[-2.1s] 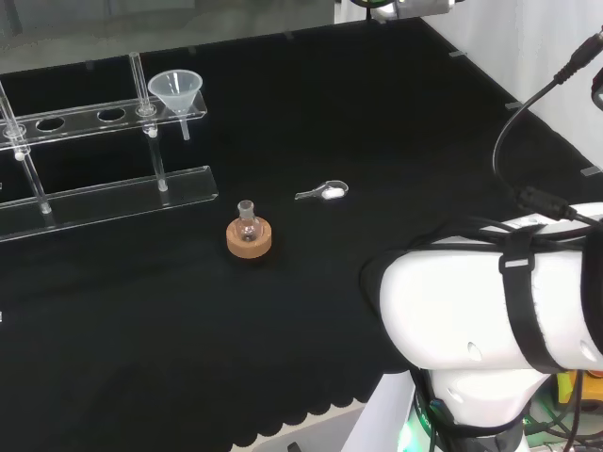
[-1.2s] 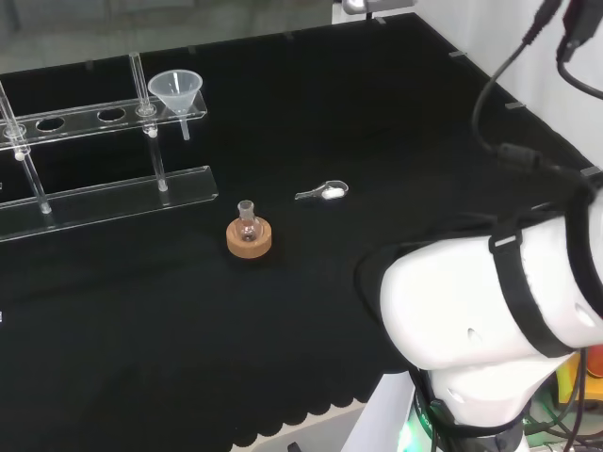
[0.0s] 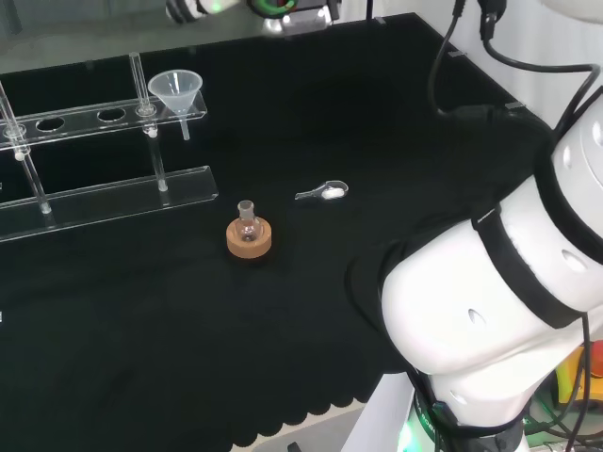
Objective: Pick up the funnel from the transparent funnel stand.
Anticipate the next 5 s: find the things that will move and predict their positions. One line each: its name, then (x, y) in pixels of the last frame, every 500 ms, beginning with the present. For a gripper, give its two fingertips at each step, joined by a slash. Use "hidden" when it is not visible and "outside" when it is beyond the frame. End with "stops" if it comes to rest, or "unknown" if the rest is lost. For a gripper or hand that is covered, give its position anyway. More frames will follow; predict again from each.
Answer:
robot gripper: (172, 19)/(169, 9) (157, 43)/(154, 32) (147, 54)/(145, 41) (137, 57)/(135, 45) (130, 62)/(129, 50) (132, 74)/(131, 59) (134, 84)/(133, 67) (135, 94)/(133, 77) (137, 102)/(135, 85) stops

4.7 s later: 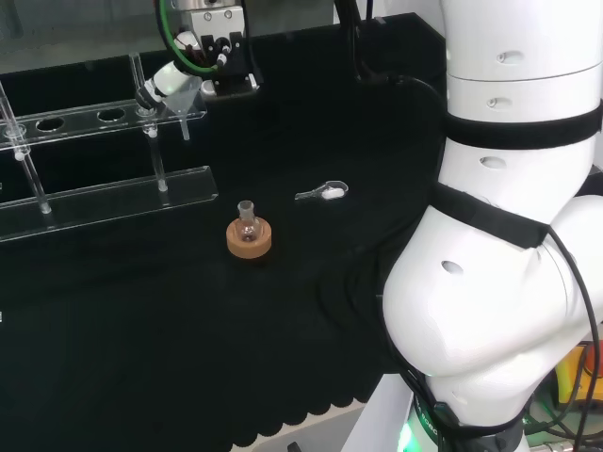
robot gripper: (140, 105)/(139, 88) (142, 100)/(140, 83) (143, 95)/(141, 78) (148, 92)/(146, 76) (155, 96)/(152, 80) (158, 100)/(155, 84) (155, 101)/(152, 85) (149, 105)/(146, 89) (143, 110)/(141, 94) (149, 112)/(147, 96) (155, 110)/(152, 94)

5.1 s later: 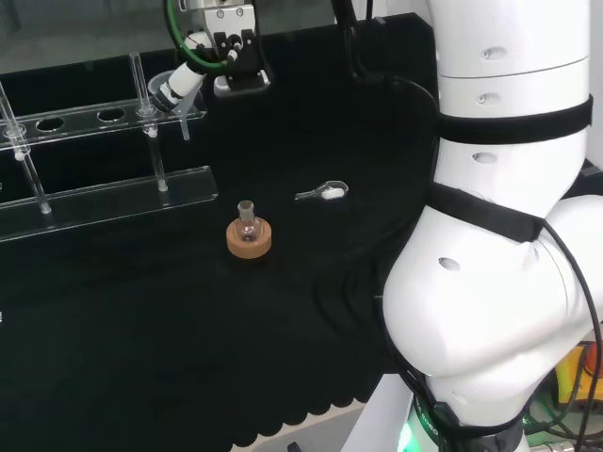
translucent plastic funnel: (176, 93) (176, 93) (176, 93) (176, 93) (176, 93) (176, 92) (176, 93) (177, 92) (177, 80) (176, 64) (175, 47)
robot gripper: (155, 109)/(153, 93) (155, 112)/(152, 96) (155, 114)/(152, 98) (155, 114)/(153, 100) (157, 113)/(155, 101) (159, 112)/(157, 102) (159, 111)/(157, 102) (161, 109)/(159, 100) (163, 99)/(161, 89) (162, 83)/(160, 73) (161, 67)/(159, 57)

